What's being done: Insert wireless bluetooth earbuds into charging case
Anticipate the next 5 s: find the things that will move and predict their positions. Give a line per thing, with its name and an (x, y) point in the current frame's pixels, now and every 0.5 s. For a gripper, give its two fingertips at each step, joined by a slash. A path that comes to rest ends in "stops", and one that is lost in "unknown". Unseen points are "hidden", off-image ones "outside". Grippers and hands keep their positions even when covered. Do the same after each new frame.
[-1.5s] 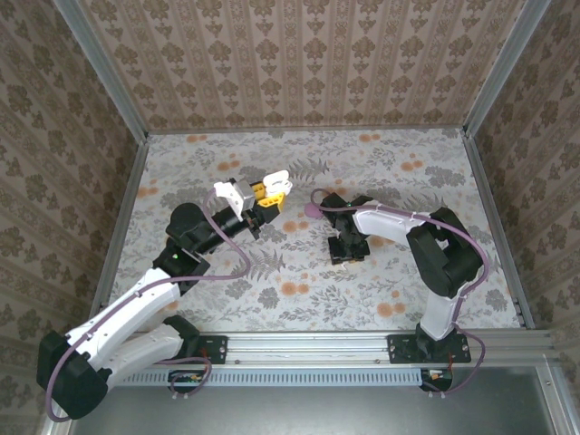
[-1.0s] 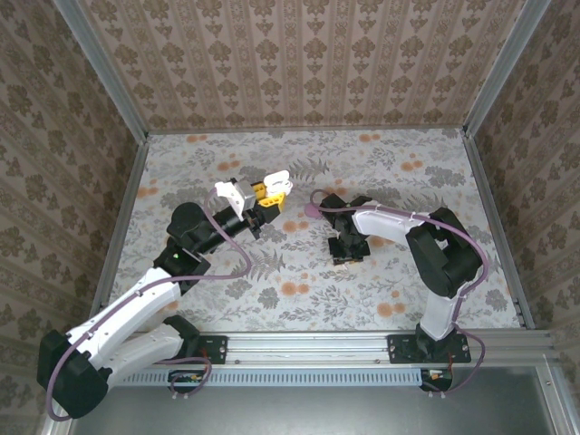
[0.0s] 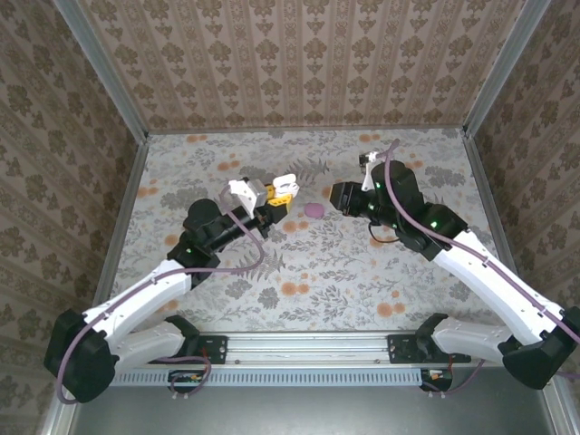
white charging case: (285, 187) (288, 189) (291, 190) (294, 192) (294, 190) (294, 189) (295, 190) (299, 194) (313, 202) (320, 210) (320, 208)
white earbud: hidden hidden hidden hidden hidden hidden hidden (307, 197) (319, 206) (327, 214) (328, 212)
robot's left gripper: (286, 188)/(290, 193) (294, 191)/(299, 196) (295, 191)/(299, 197) (295, 191)/(300, 197) (295, 190)/(299, 196) (295, 191)/(299, 196) (295, 191)/(299, 196) (299, 195)/(303, 201) (314, 205)/(316, 212) (321, 211)/(323, 219) (321, 210)/(323, 217)
robot's right gripper: (330, 189)/(338, 189) (294, 179)/(301, 179) (286, 181)/(294, 180) (285, 185)/(294, 183) (288, 189)/(299, 187) (287, 188)/(300, 185) (302, 180)/(316, 176) (351, 168)/(373, 173) (347, 174)/(362, 183) (330, 180)/(341, 188) (324, 188)/(335, 195)

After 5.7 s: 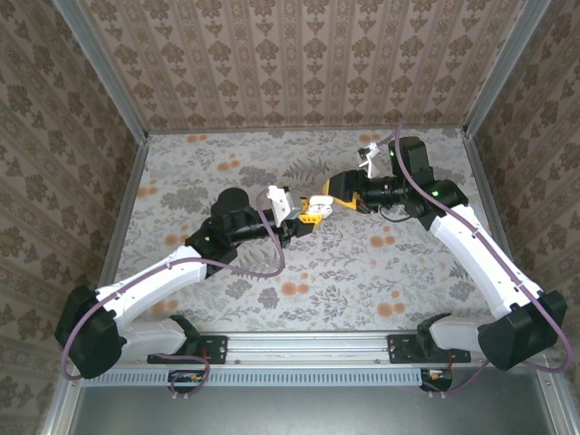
white charging case: (320, 207) (318, 206) (314, 205) (310, 199) (306, 194) (305, 202) (305, 219) (304, 232) (300, 234) (299, 231) hidden
robot's left gripper: (319, 206)/(322, 213) (317, 205)/(320, 211) (315, 200)/(318, 206) (300, 183)/(303, 188) (306, 189)/(308, 194) (306, 198)/(309, 201) (307, 227)/(311, 227) (305, 234)/(309, 233) (301, 236)/(305, 235) (304, 230)/(308, 228) (299, 232)/(306, 228)
robot's right gripper: (322, 190)/(333, 196) (322, 190)/(333, 196) (322, 193)/(333, 198) (340, 192)/(350, 188) (321, 199)/(328, 190) (334, 190)/(346, 182) (346, 198)/(361, 193) (354, 197)/(370, 195) (362, 200)/(378, 200) stops

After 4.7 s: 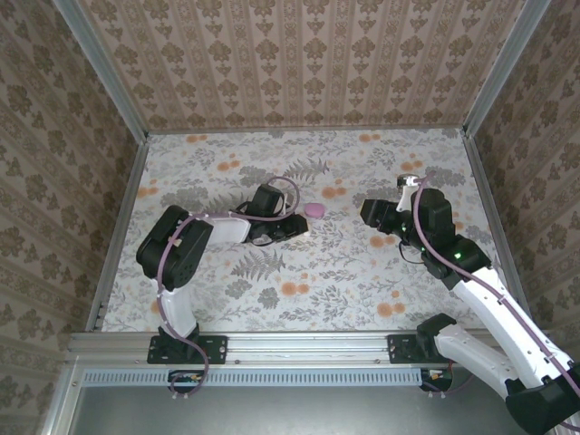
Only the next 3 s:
robot's left gripper: (303, 230)/(308, 227) (295, 233)/(303, 230) (285, 232)/(302, 227) (257, 213)/(278, 208) (183, 219)/(215, 207) (157, 223)/(191, 214) (170, 214)/(201, 210)
robot's right gripper: (364, 201)/(380, 202) (365, 201)/(381, 204) (366, 201)/(382, 204) (373, 198)/(401, 200) (394, 210)/(426, 211) (382, 207)/(412, 204) (386, 201)/(417, 200)

